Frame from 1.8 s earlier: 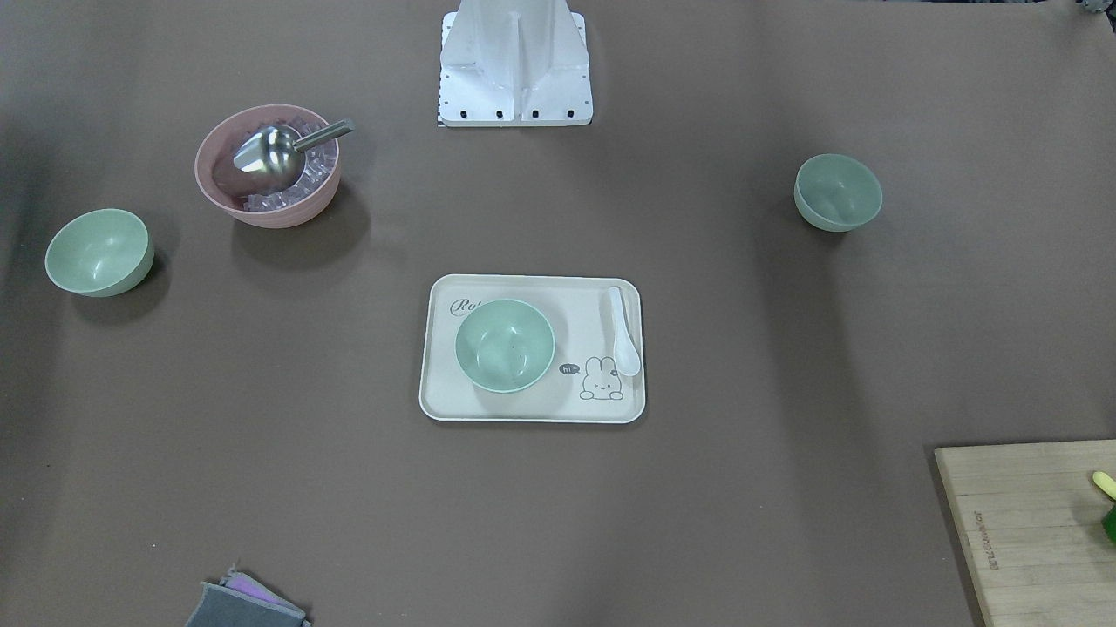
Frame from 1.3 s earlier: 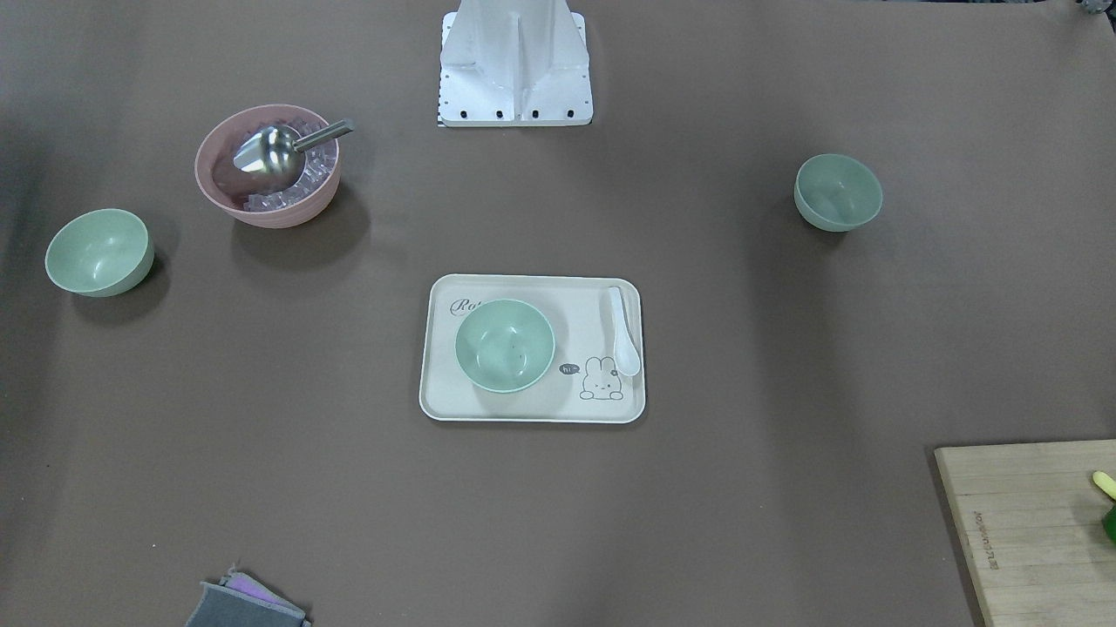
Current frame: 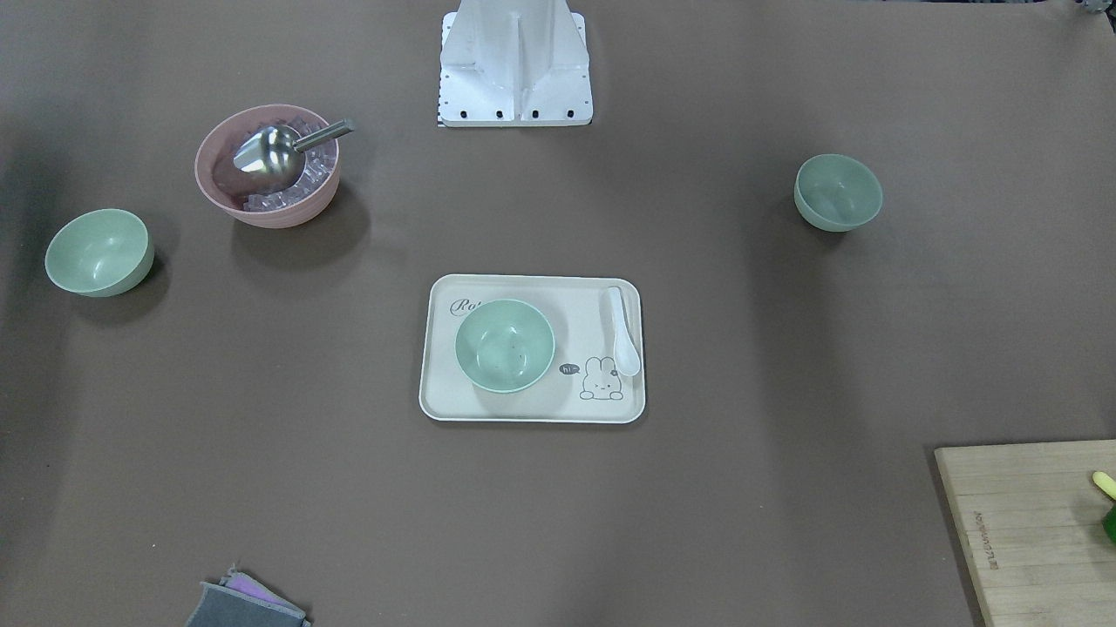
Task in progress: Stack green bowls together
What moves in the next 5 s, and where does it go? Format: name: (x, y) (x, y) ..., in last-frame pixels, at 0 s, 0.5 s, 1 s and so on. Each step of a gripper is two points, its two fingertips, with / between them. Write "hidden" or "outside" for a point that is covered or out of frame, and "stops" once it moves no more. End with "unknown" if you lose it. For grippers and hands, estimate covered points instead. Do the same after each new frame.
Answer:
green bowl: (99, 253) (99, 253) (99, 253) (100, 254) (101, 255) (102, 257) (128, 272) (209, 291) (333, 306) (457, 321) (502, 335)
robot's left gripper: outside outside outside outside outside outside outside outside outside/(1085, 283) (1111, 298)/(1047, 289) (1105, 299)/(1042, 290)
robot's right gripper: outside outside outside (60, 285)/outside (80, 272)/(25, 296) (68, 279)/(59, 283) (76, 282)/(73, 284) (158, 321)/(156, 322) (324, 328)/(321, 329) (441, 331)/(438, 331) (463, 332)/(460, 332)

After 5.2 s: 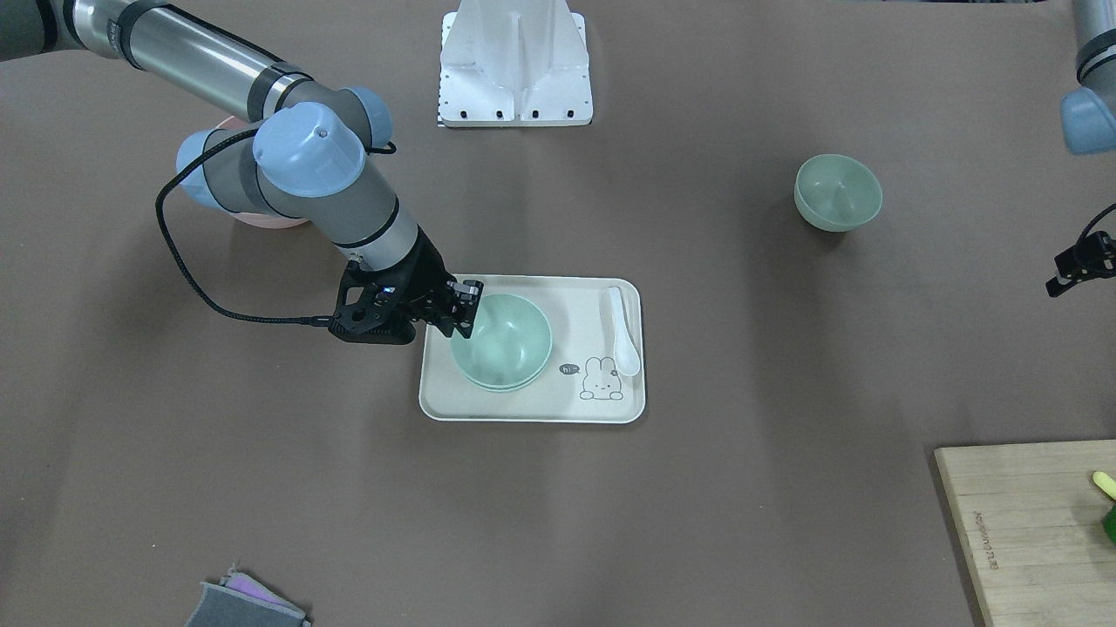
green bowl: (837, 192) (837, 192) (837, 192) (834, 192) (830, 192) (781, 208) (680, 244) (579, 280) (535, 301) (524, 314) (513, 327)
robot's left gripper: (1104, 299)/(1041, 290) (1053, 282)/(995, 274) (955, 217)/(901, 207) (911, 202)/(862, 193) (878, 196)/(843, 190) (841, 191)/(839, 190) (764, 228)/(762, 228) (629, 267)/(627, 267) (559, 316)/(556, 316) (547, 313)/(544, 314) (567, 319)/(529, 322)
robot's right gripper: (468, 335)/(457, 334) (483, 331)/(426, 329) (405, 345)/(342, 343) (380, 353)/(317, 352) (369, 355)/(307, 353) (245, 351)/(184, 350) (30, 307)/outside outside stops

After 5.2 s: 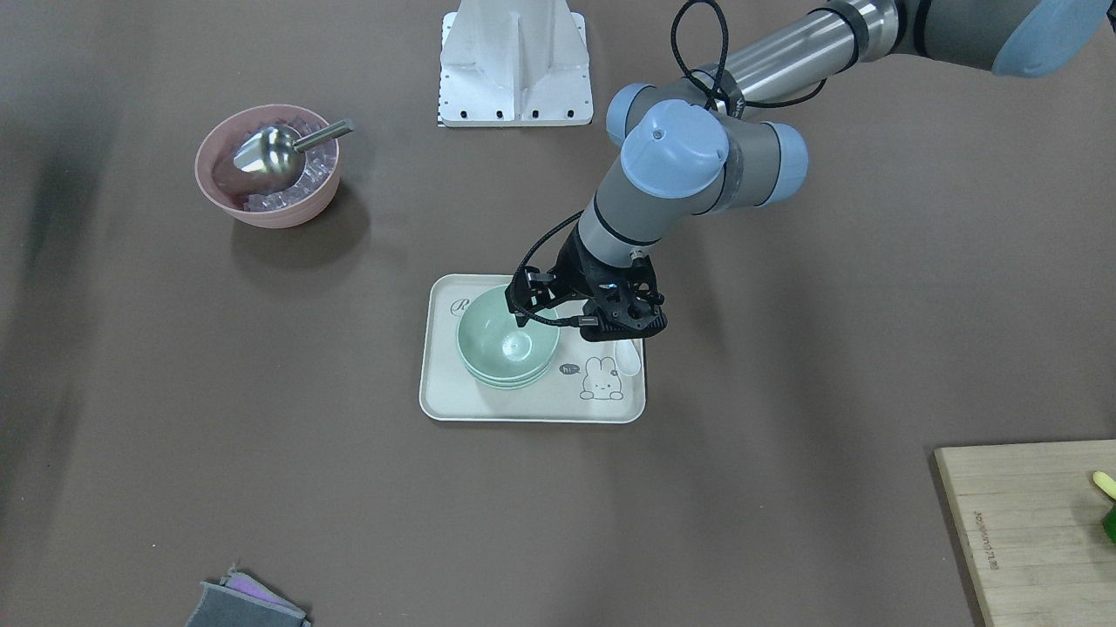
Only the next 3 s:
robot's left gripper: (583, 317)/(527, 320) (722, 307)/(658, 301) (945, 291)/(874, 273) (1086, 272)/(1017, 255) outside/(1061, 245) outside/(1081, 242) outside/(1082, 241)

